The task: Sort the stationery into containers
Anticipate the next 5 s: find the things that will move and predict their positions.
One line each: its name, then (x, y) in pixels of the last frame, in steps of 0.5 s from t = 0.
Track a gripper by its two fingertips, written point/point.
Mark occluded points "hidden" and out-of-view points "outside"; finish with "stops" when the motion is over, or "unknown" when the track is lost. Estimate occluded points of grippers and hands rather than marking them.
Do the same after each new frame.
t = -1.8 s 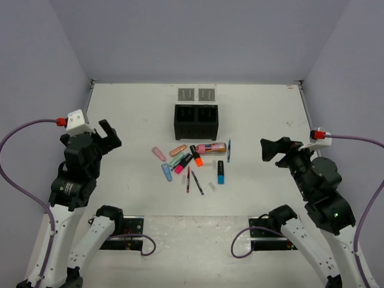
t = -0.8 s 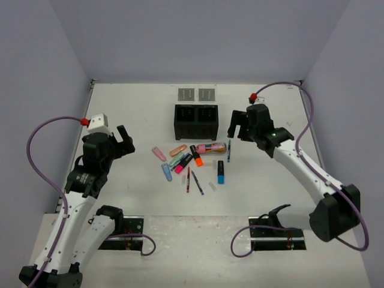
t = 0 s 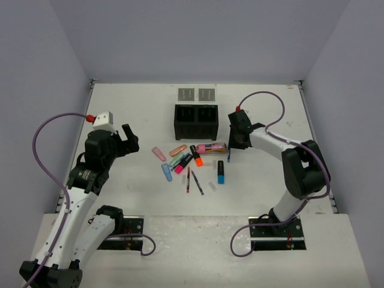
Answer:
blue pen: (229, 151) (230, 150) (230, 150) (240, 143) (253, 138) (253, 145) (252, 145) (250, 145) (249, 146) (229, 161) (202, 174)
clear pen cap: (184, 179) (184, 179) (184, 179) (184, 179) (184, 179) hidden hidden hidden hidden hidden (195, 140)
robot's left gripper: (115, 142)/(137, 138) (116, 142)/(138, 138) (115, 141)/(137, 137) (111, 146)/(133, 138) (178, 166)/(200, 165) (181, 173)/(188, 173) (181, 175)/(188, 176) (180, 178)/(185, 179) (182, 177)/(184, 177) (181, 170)/(183, 170) (192, 140)/(194, 140)
robot's right gripper: (232, 146)/(236, 147) (229, 147)/(233, 147) (230, 148)/(231, 148) (239, 144)/(240, 144) (254, 136)/(255, 136) (254, 142)/(255, 142) (252, 143)/(253, 143) (251, 143)/(252, 143) (251, 143)/(252, 143) (234, 153)/(235, 153) (197, 178)/(198, 178)

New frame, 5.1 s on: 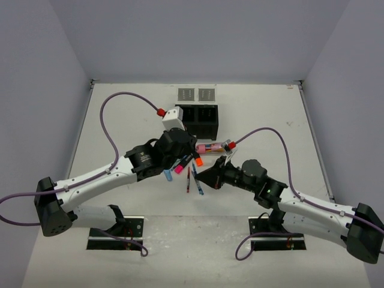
blue pen: (196, 177) (197, 166) (199, 164) (198, 162) (197, 160) (196, 159) (194, 156) (192, 154) (190, 153) (189, 151) (192, 145)
clear pen cap: (195, 140) (196, 139) (197, 140) (198, 141) (197, 139) (195, 138) (192, 136) (190, 134) (188, 132) (190, 131) (195, 127)
robot's left gripper: (193, 139)/(195, 139) (195, 137)/(197, 137) (196, 138)/(197, 138) (197, 140)/(199, 140) (196, 138)/(198, 138) (195, 137)/(196, 137) (192, 134)/(193, 134) (189, 132)/(190, 132) (188, 131)/(190, 131) (186, 130)/(187, 130) (185, 133)/(189, 133)
robot's right gripper: (196, 176)/(196, 175) (197, 165)/(197, 164) (198, 162)/(199, 161) (198, 160)/(199, 159) (197, 158)/(198, 157) (197, 156)/(198, 155) (195, 153)/(196, 153) (192, 151)/(193, 151) (191, 150)/(191, 150) (190, 149)/(190, 149) (193, 142)/(193, 142)

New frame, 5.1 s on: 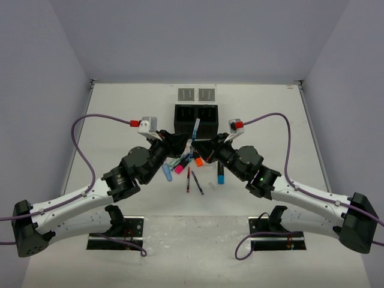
clear pen cap: (197, 125) (194, 126) (190, 130) (189, 131) (189, 132) stops
robot's left gripper: (185, 133)/(189, 133) (180, 132)/(194, 138) (188, 137)/(197, 143) (190, 138)/(194, 141) (192, 140)/(194, 140) (192, 141)/(193, 142) (195, 142)/(196, 143) (195, 142)/(196, 144) (186, 135)/(202, 150) (181, 121)/(200, 132) (189, 129)/(200, 135)
robot's right gripper: (193, 142)/(194, 142) (193, 142)/(194, 142) (191, 147)/(192, 146) (190, 149)/(191, 148) (190, 149)/(191, 148) (188, 153)/(192, 147) (185, 154)/(186, 151) stops

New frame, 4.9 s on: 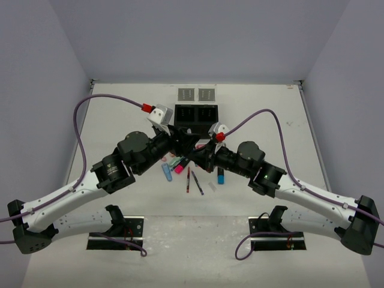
robot's left gripper: (188, 129)/(200, 135) (190, 130)/(198, 134) (192, 131)/(196, 133) (191, 132)/(193, 133) (186, 129)/(188, 130) (187, 127)/(188, 128) (187, 128)/(189, 128) (188, 129)/(190, 130) stops

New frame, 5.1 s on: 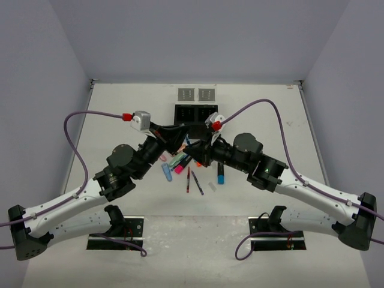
blue pen: (190, 143) (180, 129) (187, 135) (195, 126) (192, 136) (192, 136) (192, 136) (189, 138) (186, 140) (183, 132) (204, 110)
clear pen cap: (184, 129) (175, 116) (182, 120) (194, 109) (188, 121) (188, 122) (187, 122) hidden hidden hidden (208, 98)
robot's left gripper: (190, 127)/(191, 128) (187, 123)/(188, 123) (186, 131)/(192, 133) (177, 131)/(193, 140) (173, 105)/(186, 110) (185, 109)/(192, 112) (188, 112)/(190, 113) (192, 111)/(193, 111) (189, 117)/(190, 118) (186, 113)/(193, 115) (157, 108)/(182, 109)
robot's right gripper: (184, 147)/(185, 145) (178, 130)/(179, 129) (182, 137)/(183, 136) (188, 127)/(189, 126) (185, 138)/(186, 136) (185, 139)/(186, 138) (185, 139)/(186, 137) (185, 134)/(186, 132) (182, 139)/(183, 138) (174, 135)/(175, 134) (201, 107)/(202, 107)

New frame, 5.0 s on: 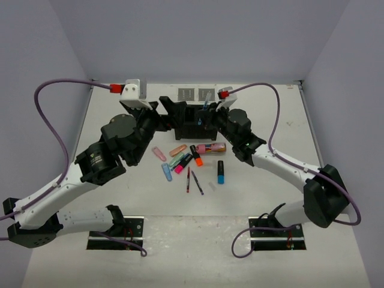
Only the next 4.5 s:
clear pen cap: (208, 98) (209, 96) hidden (203, 109) stops
dark purple pen: (197, 182) (197, 182) (197, 182) (197, 182) (197, 182) (198, 182) (199, 180) (200, 178) (206, 171) (237, 154)
robot's left gripper: (159, 102)/(185, 103) (150, 133)/(174, 135) (139, 142)/(163, 144) (137, 150)/(161, 151) (142, 153)/(166, 155) (140, 155)/(164, 156) (134, 158)/(158, 160) (134, 158)/(158, 160) (139, 159)/(162, 161) (181, 177)/(200, 174)
robot's right gripper: (198, 111)/(199, 111) (205, 106)/(206, 106) (203, 109)/(214, 108) (223, 108)/(235, 108) (221, 166)/(228, 164) (203, 180)/(209, 177) (196, 180)/(201, 178) (197, 181)/(199, 180) (202, 169)/(203, 169) (245, 151)/(246, 151)

